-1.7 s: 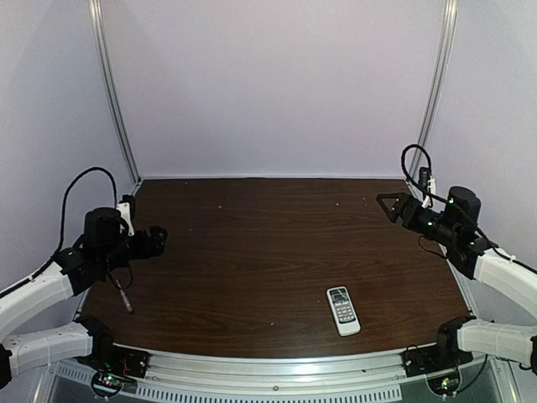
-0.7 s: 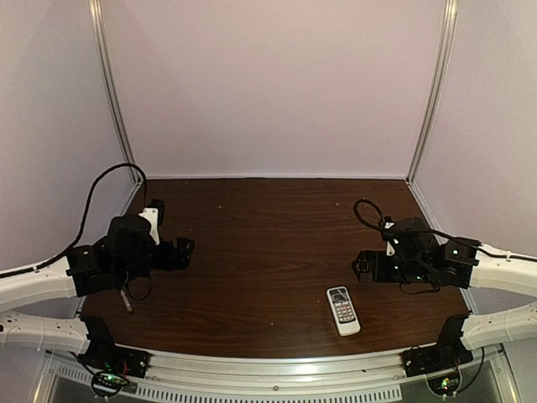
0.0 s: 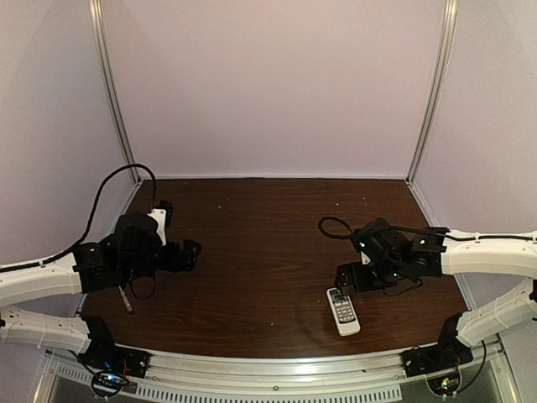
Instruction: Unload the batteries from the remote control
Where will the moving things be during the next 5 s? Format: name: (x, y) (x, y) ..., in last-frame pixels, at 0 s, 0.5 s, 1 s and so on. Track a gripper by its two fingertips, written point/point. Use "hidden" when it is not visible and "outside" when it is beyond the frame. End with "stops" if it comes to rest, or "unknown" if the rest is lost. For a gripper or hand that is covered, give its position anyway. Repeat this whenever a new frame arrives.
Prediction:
white remote control: (343, 311) (343, 311) (343, 311) (345, 311) (340, 303) (324, 282) (307, 257) (287, 241) (266, 236) (250, 241) (242, 246)
left gripper: (200, 249)/(201, 244) (197, 252)/(198, 248) (193, 257)/(195, 253) (191, 260)/(193, 256) (197, 260)/(198, 256) (211, 255)/(211, 251) (228, 250)/(227, 246) (239, 257)/(236, 246) (242, 270)/(239, 250) (242, 280)/(239, 259) (242, 279)/(236, 262)
right gripper: (340, 293)/(336, 281) (333, 302)/(336, 287) (329, 305)/(341, 292) (330, 303)/(346, 294) (326, 294)/(342, 287) (311, 267)/(324, 262) (301, 237)/(308, 233) (287, 219)/(294, 215) (268, 213)/(275, 211) (251, 218)/(258, 215) (242, 222)/(250, 220)

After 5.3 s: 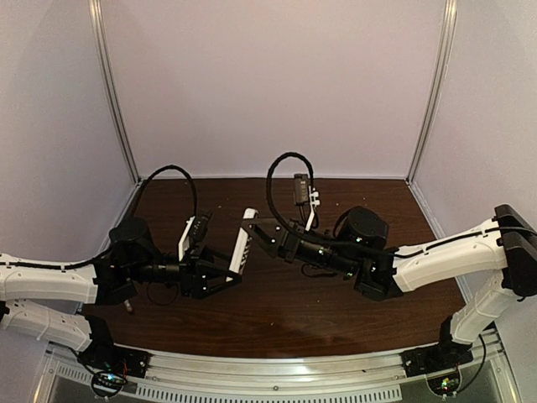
white remote control: (242, 246) (250, 251) (263, 259) (277, 270) (284, 281) (290, 285) (290, 285) (290, 285) (304, 271) (315, 260) (313, 264)
small white battery cover: hidden hidden (248, 280) (259, 287) (265, 295) (269, 298) (269, 296) (268, 291) (281, 272) (292, 258) (290, 262)
left gripper: (242, 279)/(235, 264) (248, 281)/(241, 266) (259, 288)/(250, 272) (269, 299)/(258, 279) (275, 308)/(262, 286) (280, 310)/(267, 288) (281, 308)/(268, 289) (282, 305)/(268, 289) (283, 284)/(276, 279) (286, 268)/(281, 266) (292, 267)/(287, 268)
right gripper: (241, 224)/(251, 221) (257, 234)/(263, 230) (273, 242)/(280, 237) (281, 250)/(290, 246) (283, 273)/(293, 264) (285, 282)/(295, 273) (286, 284)/(295, 276) (287, 285)/(294, 280) (302, 270)/(306, 270) (315, 259)/(318, 262) (313, 262)/(316, 266)

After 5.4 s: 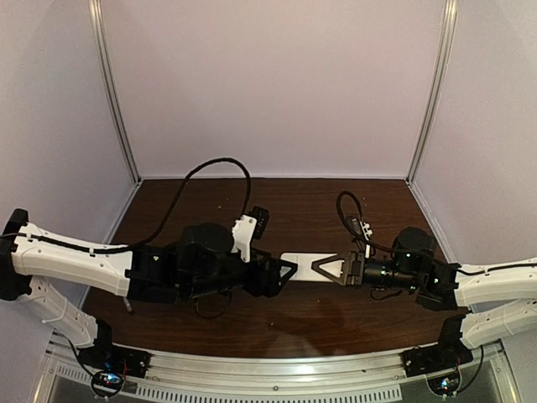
small white battery cover: (289, 266) (288, 266) (289, 263) (289, 260) stops
left gripper: (298, 266)/(292, 270) (298, 262)/(293, 269) (300, 259)/(294, 266) (301, 258)/(295, 265) (300, 257)/(294, 263) (298, 254)/(293, 261) (297, 252)/(292, 259) (298, 252)/(292, 258) (305, 255)/(298, 261) (303, 251)/(297, 259) (302, 251)/(296, 259)
right gripper: (311, 265)/(315, 269) (310, 265)/(314, 269) (311, 262)/(315, 265) (313, 259)/(317, 263) (314, 258)/(317, 261) stops

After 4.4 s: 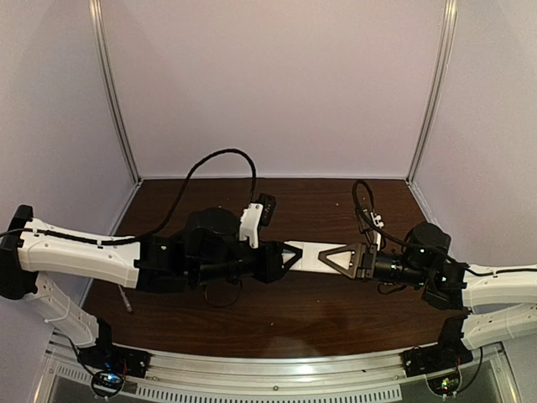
left gripper: (303, 251)/(297, 259) (302, 251)/(296, 259) (302, 252)/(296, 259) (297, 255)/(292, 262) (293, 259)/(289, 265) (280, 259)/(278, 264) (254, 270)/(252, 268) (234, 278)/(233, 272) (226, 282)/(225, 275) (221, 286)/(220, 275) (228, 282)/(226, 267)

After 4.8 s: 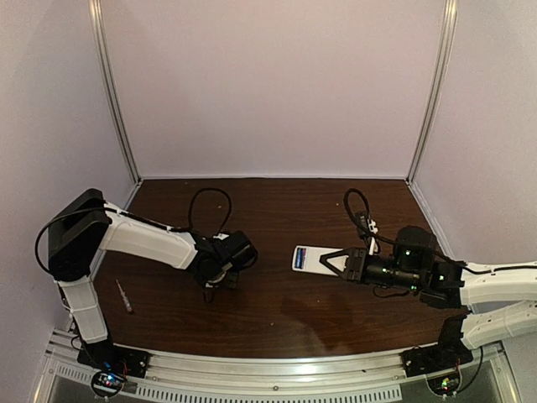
white remote control: (321, 260) (314, 271) (304, 281) (295, 289) stops
left gripper: (227, 285)/(225, 269) (230, 275)/(229, 263) (231, 270)/(230, 262) (226, 273)/(224, 266) (219, 273)/(218, 266) (218, 275)/(216, 268) (215, 277)/(213, 270) (204, 278)/(203, 271) (188, 280)/(189, 271) (163, 287)/(159, 276) (152, 289)/(139, 284)
right gripper: (320, 259)/(323, 262) (313, 270)/(316, 273) (303, 279)/(307, 282) (290, 287)/(295, 290) (287, 289)/(293, 292) (290, 285)/(295, 283) (295, 278)/(299, 273) (307, 274)/(311, 270) (318, 272)/(321, 269) (317, 269)/(320, 266) (327, 267)/(329, 264)

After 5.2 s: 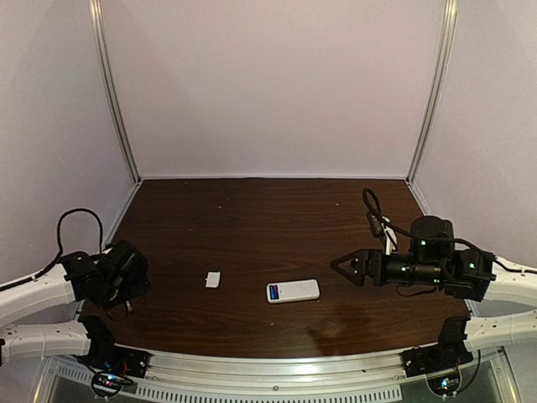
small clear-handled screwdriver: (125, 297) (125, 297) (127, 296) (134, 290) (145, 278) (164, 269) (178, 262) (189, 258) (190, 257) (189, 254) (187, 251)
left gripper: (149, 290)/(133, 286) (140, 291)/(121, 294) (135, 293)/(123, 296) (136, 290)/(131, 292) (147, 279)/(144, 277) (166, 271)/(163, 268) (181, 264)/(178, 261) (192, 261)/(188, 258) (192, 260)/(189, 256) (191, 256)/(187, 253) (189, 255)/(185, 251)
right gripper: (331, 266)/(333, 263) (331, 266)/(333, 263) (333, 266)/(335, 263) (332, 267)/(334, 264) (325, 271)/(328, 268) (310, 284)/(321, 275) (285, 295)/(305, 280) (228, 288)/(257, 274) (192, 284)/(217, 271) (185, 280)/(204, 268) (183, 276)/(196, 268)

